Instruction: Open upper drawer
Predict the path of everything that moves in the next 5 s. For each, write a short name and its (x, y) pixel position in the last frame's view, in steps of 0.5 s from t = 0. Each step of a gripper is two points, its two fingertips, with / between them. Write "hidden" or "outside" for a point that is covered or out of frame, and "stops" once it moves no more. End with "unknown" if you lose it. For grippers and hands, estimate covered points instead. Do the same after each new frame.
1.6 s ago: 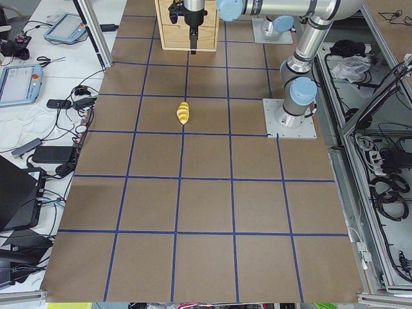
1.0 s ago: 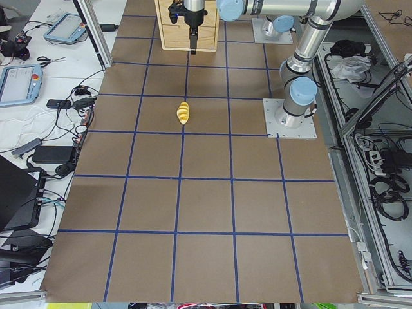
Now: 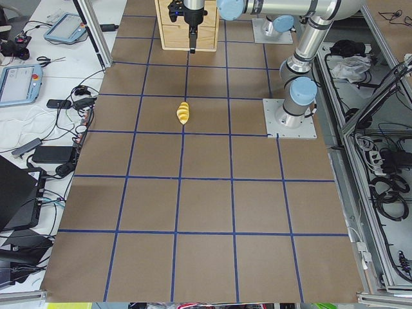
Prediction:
black gripper: (192, 53)/(192, 50) (191, 55)/(191, 49) (188, 55)/(188, 47) (186, 51)/(186, 43) (185, 43)/(187, 37) (184, 36)/(187, 32) (185, 33)/(187, 29) (185, 30)/(187, 27) stops

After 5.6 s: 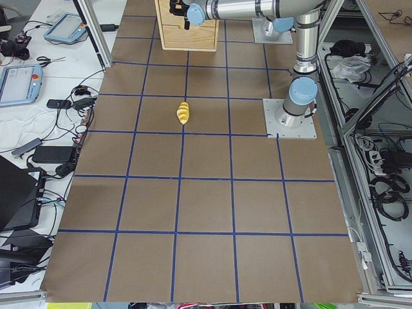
black gripper: (187, 30)/(187, 27) (184, 31)/(185, 29) (182, 33)/(183, 30) (182, 35)/(183, 32) (182, 36)/(183, 34) stops

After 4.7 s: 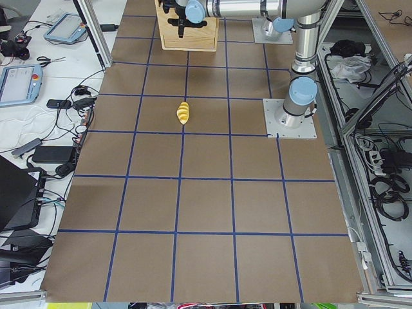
black gripper: (180, 37)/(181, 35) (180, 39)/(180, 36) (179, 39)/(180, 37) (178, 40)/(178, 37) (177, 41)/(177, 38) (176, 42)/(176, 39) stops

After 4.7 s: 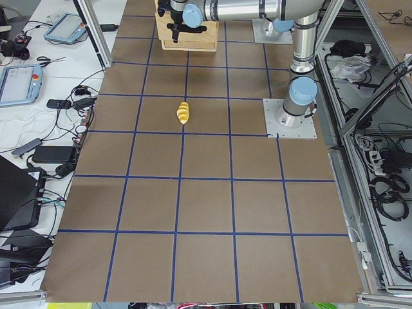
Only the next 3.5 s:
black gripper: (175, 43)/(176, 41) (174, 44)/(175, 41) (173, 44)/(174, 42) (172, 45)/(172, 42) (175, 43)/(175, 41) (179, 41)/(179, 38) (186, 46)/(186, 43) (193, 53)/(193, 50)

